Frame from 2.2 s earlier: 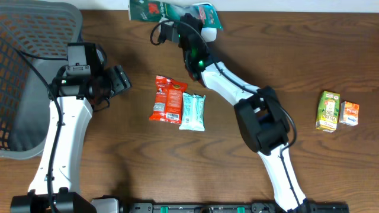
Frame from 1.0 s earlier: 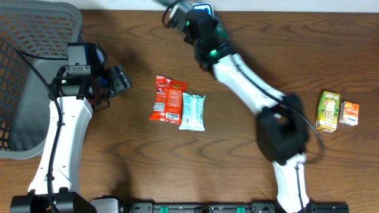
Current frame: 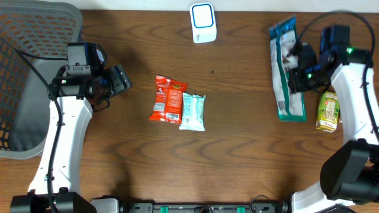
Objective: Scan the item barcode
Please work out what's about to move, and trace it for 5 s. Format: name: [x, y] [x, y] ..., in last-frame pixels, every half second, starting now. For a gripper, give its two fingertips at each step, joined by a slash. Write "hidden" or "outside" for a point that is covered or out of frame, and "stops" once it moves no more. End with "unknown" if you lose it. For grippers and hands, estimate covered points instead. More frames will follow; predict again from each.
large green 3M package: [287, 70] [291, 99] [291, 99] [291, 99] [291, 99] [291, 99] [297, 101] [311, 107] [314, 109] stops
green and yellow drink carton: [327, 111] [327, 111] [327, 111] [327, 111] [327, 111] [327, 111] [329, 112] [342, 116] [345, 117] stops
small orange tissue pack: [349, 113] [349, 113] [349, 113] [349, 113] [349, 113] [349, 113] [349, 113] [359, 115] stops
robot's left gripper: [105, 91]/[126, 79] [105, 91]/[126, 79] [105, 91]/[126, 79] [105, 91]/[126, 79] [105, 91]/[126, 79] [105, 91]/[126, 79] [105, 91]/[126, 79] [105, 91]/[126, 79] [105, 91]/[126, 79] [105, 91]/[126, 79] [124, 87]/[125, 87]
robot's right gripper: [290, 86]/[290, 86] [293, 98]/[317, 95] [278, 83]/[285, 83] [264, 93]/[270, 93] [288, 97]/[294, 98] [260, 91]/[262, 92] [275, 98]/[275, 98] [295, 109]/[295, 109] [261, 98]/[269, 99] [213, 102]/[223, 102] [194, 106]/[207, 105]

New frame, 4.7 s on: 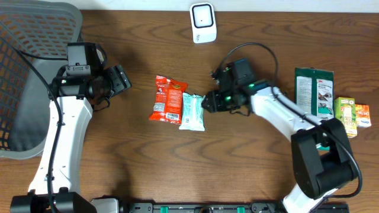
robot's left gripper: [105, 90]/[126, 79] [141, 89]/[142, 89] [176, 104]/[177, 104] [186, 113]/[187, 113] [182, 110]/[183, 110] [182, 112]/[183, 112] [182, 112]/[183, 112] [182, 113]/[183, 113] [182, 112]/[183, 112] [180, 112]/[183, 112] [177, 99]/[190, 100]
robot's right gripper: [202, 105]/[213, 104] [192, 105]/[206, 104] [192, 110]/[205, 109] [201, 106]/[214, 106] [204, 107]/[216, 108] [195, 109]/[205, 109] [192, 114]/[200, 115] [192, 111]/[199, 111] [189, 113]/[196, 113] [192, 113]/[195, 113] [193, 113]/[195, 112]

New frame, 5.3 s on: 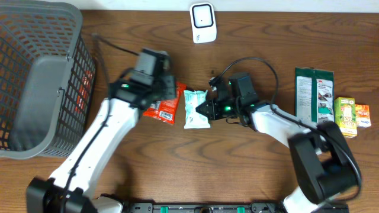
pale teal wipes packet: [196, 109] [219, 98] [221, 81] hidden hidden [194, 4] [196, 4] [198, 4] [193, 5] hidden hidden
robot's left gripper: [160, 87]/[174, 85] [112, 90]/[126, 83] [102, 90]/[124, 78] stops
robot's right gripper: [197, 110]/[198, 110] [220, 96]/[221, 95] [225, 81]/[226, 81] [234, 57]/[235, 56] [214, 33]/[215, 32] [192, 6]/[192, 5] [190, 5]/[190, 4] [201, 0]/outside [198, 5]/[198, 4] [198, 7]/[199, 6] outside

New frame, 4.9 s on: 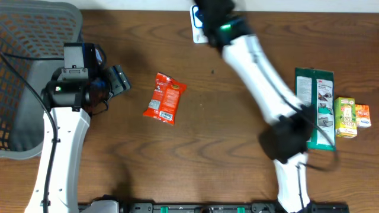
pale teal wipes packet: hidden [291, 45] [317, 75] [316, 95] [315, 107] stops
red snack packet: [165, 99] [165, 99] [165, 99] [165, 99] [165, 99] [165, 99] [165, 99] [166, 99] [173, 99] [183, 102] [184, 102]
robot's left gripper: [101, 90]/[124, 78] [101, 90]/[124, 78] [101, 90]/[124, 78] [101, 90]/[124, 78] [101, 90]/[124, 78] [105, 88]/[121, 78] [134, 92]/[136, 92] [140, 97]/[143, 97] [158, 102]/[161, 102] [167, 107]/[171, 107] [167, 108]/[172, 107]
robot's right gripper: outside [307, 44]/[308, 44] [318, 87]/[319, 87] [304, 94]/[332, 97] [286, 79]/[308, 86] [251, 80]/[269, 87] [218, 85]/[238, 88] [198, 88]/[220, 90] [196, 93]/[218, 95] [197, 104]/[211, 107] [189, 105]/[198, 107]

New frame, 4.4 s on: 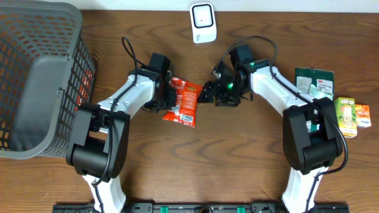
robot's right gripper: [198, 101]/[214, 104] [189, 106]/[200, 109] [183, 109]/[191, 111] [181, 109]/[189, 111] [186, 101]/[195, 103] [187, 100]/[196, 101] [187, 101]/[191, 102] [180, 111]/[188, 113] [183, 104]/[190, 105] [188, 98]/[192, 99] [180, 107]/[190, 109]

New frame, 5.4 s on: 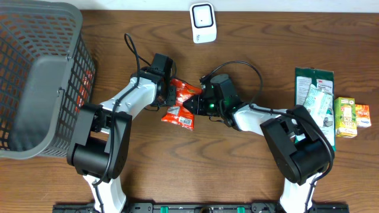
red snack packet: [182, 104] [188, 99] [207, 73] [205, 44] [202, 14] [194, 4] [197, 6] [200, 8] [201, 11] [252, 24] [309, 65]
robot's left gripper: [162, 101]/[169, 101] [156, 86]/[165, 86] [135, 72]/[146, 70] [116, 82]/[134, 76] [114, 85]/[138, 77] stops
robot's right gripper: [184, 105]/[189, 106] [190, 104]/[191, 104] [210, 77]/[210, 77] [215, 9]/[215, 9] outside [186, 1]/[186, 1] [195, 7]/[195, 7] [196, 12]/[196, 12] [202, 6]/[202, 6] [256, 0]/[256, 0] [316, 62]/[316, 62]

